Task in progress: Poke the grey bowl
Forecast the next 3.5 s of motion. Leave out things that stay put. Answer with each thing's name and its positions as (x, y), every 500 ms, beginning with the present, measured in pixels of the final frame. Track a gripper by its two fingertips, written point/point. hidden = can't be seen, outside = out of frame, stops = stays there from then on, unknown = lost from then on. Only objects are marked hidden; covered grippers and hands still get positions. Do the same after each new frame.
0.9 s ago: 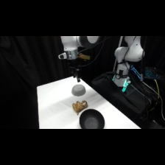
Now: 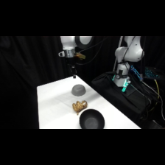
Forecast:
robot gripper: (75, 78)/(73, 75) (74, 76)/(73, 73) (75, 77)/(74, 75) (76, 82)/(75, 80) (76, 86)/(76, 85) (76, 86)/(76, 85) (76, 82)/(75, 81) (74, 78)/(73, 77)

